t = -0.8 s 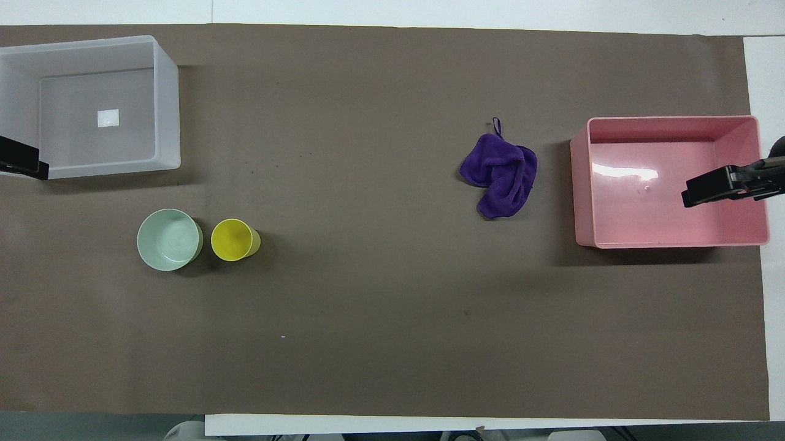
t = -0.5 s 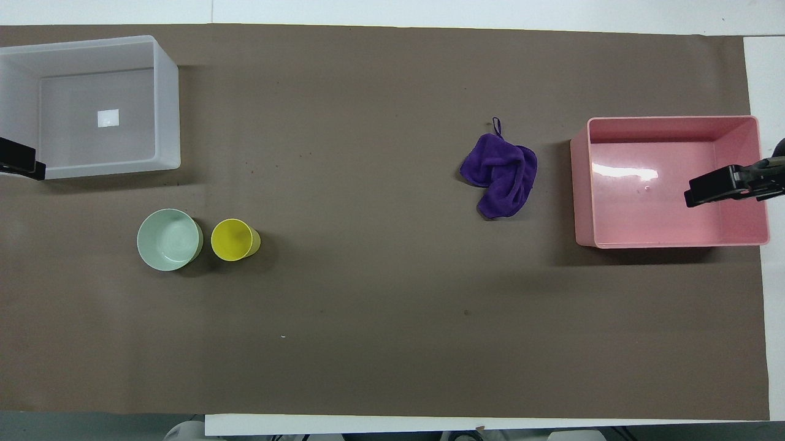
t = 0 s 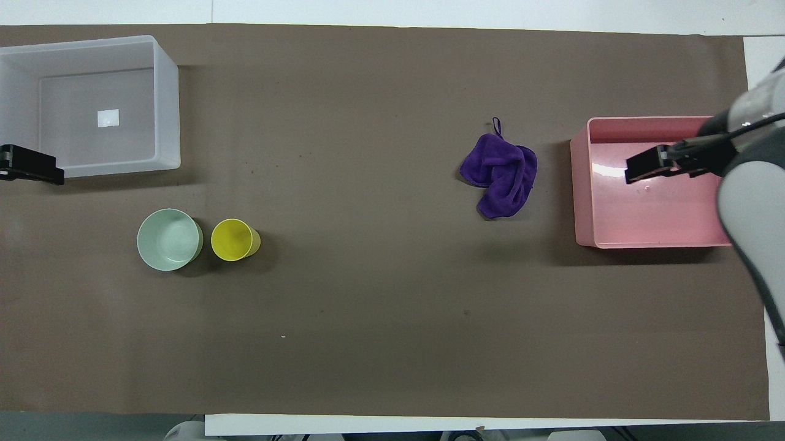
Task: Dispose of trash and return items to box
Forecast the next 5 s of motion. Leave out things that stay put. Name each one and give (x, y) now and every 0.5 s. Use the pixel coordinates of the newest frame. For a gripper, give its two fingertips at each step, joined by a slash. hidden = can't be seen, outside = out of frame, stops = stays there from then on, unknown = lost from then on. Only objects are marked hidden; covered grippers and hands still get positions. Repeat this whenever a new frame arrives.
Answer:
mint green bowl: (169, 239) (171, 238) (165, 232) (118, 182) (92, 116) (107, 106) (117, 112) stops
yellow cup: (234, 240) (234, 240) (234, 240) (234, 240) (234, 240) (234, 240) (234, 240) (236, 239) (238, 237) (207, 211) (123, 141)
purple cloth: (499, 173) (499, 173) (500, 173) (516, 172) (578, 164) (650, 174) (666, 192) (643, 194) (637, 194) stops
robot's left gripper: (54, 177)/outside (153, 239)/(108, 242) (153, 239)/(145, 240) (74, 190)/(72, 190) (76, 124)/(74, 125) (85, 116)/(84, 117) (76, 103)/(48, 110) (175, 213)/(124, 221) (239, 249)/(203, 256) (215, 223)/(213, 224) (67, 141)/(65, 142)
robot's right gripper: (690, 172)/(631, 178) (544, 152)/(498, 158) (510, 168)/(486, 171) (514, 165)/(508, 166) (585, 153)/(576, 153) (678, 164)/(670, 163) (671, 189)/(664, 188) (671, 187)/(654, 186) (701, 185)/(654, 183) (694, 189)/(637, 195) (729, 201)/(663, 210)

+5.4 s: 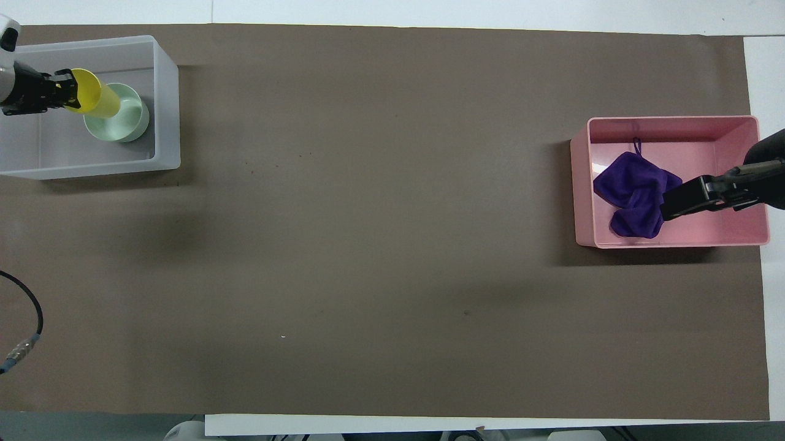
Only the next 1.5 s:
yellow cup: (92, 94) (110, 108) stops
robot's left gripper: (70, 103)/(68, 103) (91, 116)/(88, 117) (86, 105)/(43, 119) (44, 150)/outside

